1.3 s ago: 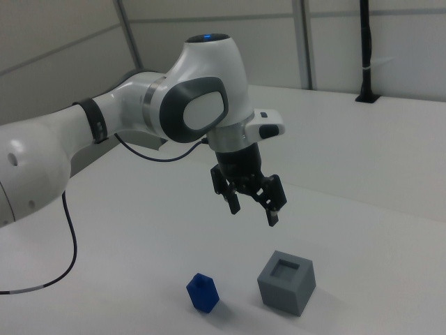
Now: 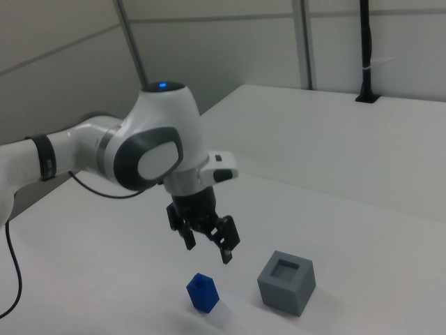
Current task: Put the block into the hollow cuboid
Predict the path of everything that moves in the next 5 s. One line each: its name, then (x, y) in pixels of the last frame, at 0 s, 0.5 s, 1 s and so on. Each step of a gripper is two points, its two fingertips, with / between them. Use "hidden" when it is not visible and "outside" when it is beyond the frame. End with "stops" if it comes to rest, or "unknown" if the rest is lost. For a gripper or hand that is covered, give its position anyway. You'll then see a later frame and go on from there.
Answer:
blue block: (203, 293) (203, 293) (204, 291) (207, 278) (221, 269) (250, 262) (279, 255) (280, 257) (282, 259) stops
gripper: (228, 260)/(194, 248) (213, 279)/(181, 269) (208, 294)/(177, 285) (205, 296)/(187, 291) (225, 256)/(208, 251) (273, 243)/(253, 237) (282, 259)/(262, 253) (287, 264)/(267, 259) (288, 267)/(268, 262) (293, 269)/(264, 262) (298, 245)/(261, 236)

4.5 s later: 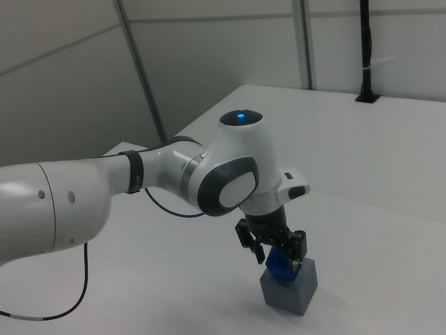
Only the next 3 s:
gripper: (293, 269)/(264, 262) (298, 245)/(261, 236) (279, 227)/(241, 217) (278, 227)/(241, 215) stops

